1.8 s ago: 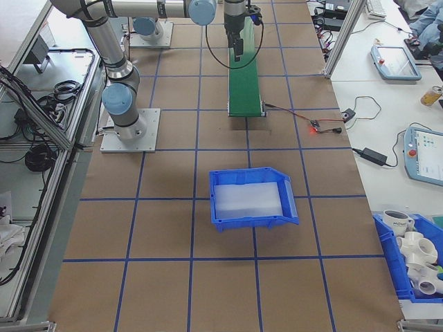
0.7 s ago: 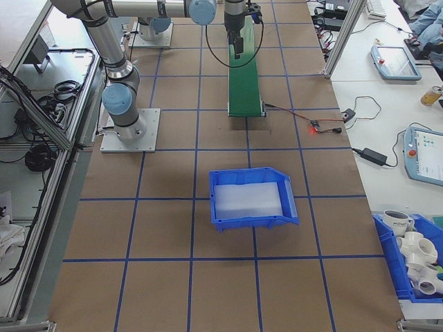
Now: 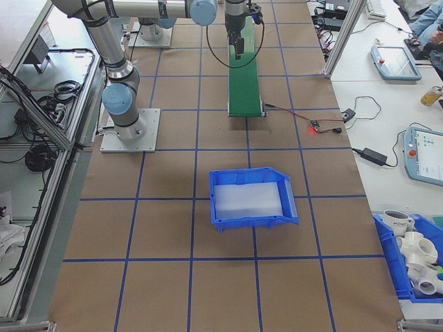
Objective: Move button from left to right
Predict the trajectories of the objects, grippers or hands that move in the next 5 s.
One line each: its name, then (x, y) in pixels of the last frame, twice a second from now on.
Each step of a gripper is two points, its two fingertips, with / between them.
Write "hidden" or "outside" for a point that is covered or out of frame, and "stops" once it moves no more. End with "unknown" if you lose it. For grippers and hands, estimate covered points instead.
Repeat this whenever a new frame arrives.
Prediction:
robot's left gripper: outside outside outside outside outside/(218, 0) (220, 2)/(220, 2) outside outside (240, 3)/(240, 3) (241, 17)/(241, 17) (240, 16)/(240, 18)

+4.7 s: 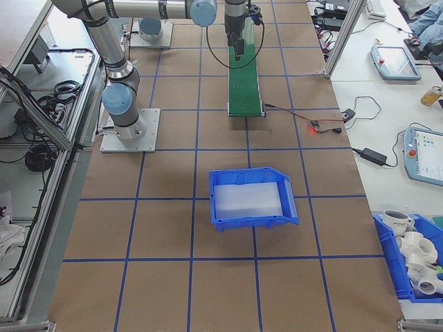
robot's left gripper: (241, 17)/(241, 17) (240, 15)/(239, 19) (241, 12)/(239, 20) (232, 7)/(233, 14) outside/(223, 2) outside outside outside outside stops
robot's right gripper: (232, 47)/(238, 60) (231, 47)/(238, 61) (232, 47)/(238, 60) (232, 47)/(238, 60) (234, 46)/(238, 61) (240, 48)/(237, 63) (247, 53)/(240, 68) (249, 52)/(242, 66) (248, 53)/(241, 66) (247, 57)/(238, 68) (248, 58)/(238, 70)

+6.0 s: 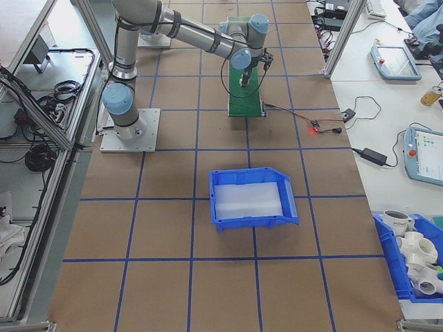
green-capped push button: (243, 82) (250, 90) (256, 98) (260, 114) (256, 151) (254, 188) (253, 196) (252, 199) stops
robot's right gripper: (247, 79)/(245, 86) (245, 91)/(245, 94) (251, 97)/(252, 99) (263, 108)/(265, 111) (256, 150)/(260, 153) (252, 190)/(259, 195) (245, 196)/(261, 207) (245, 193)/(264, 205) (239, 164)/(255, 180) (235, 109)/(247, 125) (232, 66)/(238, 81)

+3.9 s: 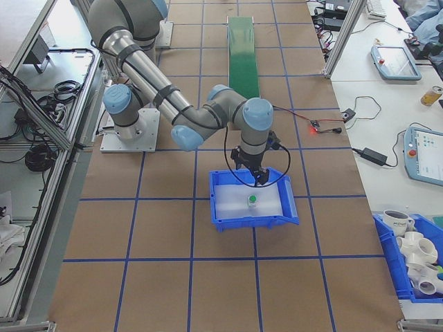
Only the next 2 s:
robot's right gripper: (240, 169)/(257, 185) (236, 115)/(248, 131) (233, 70)/(238, 85) (231, 51)/(233, 65) (231, 48)/(233, 62)

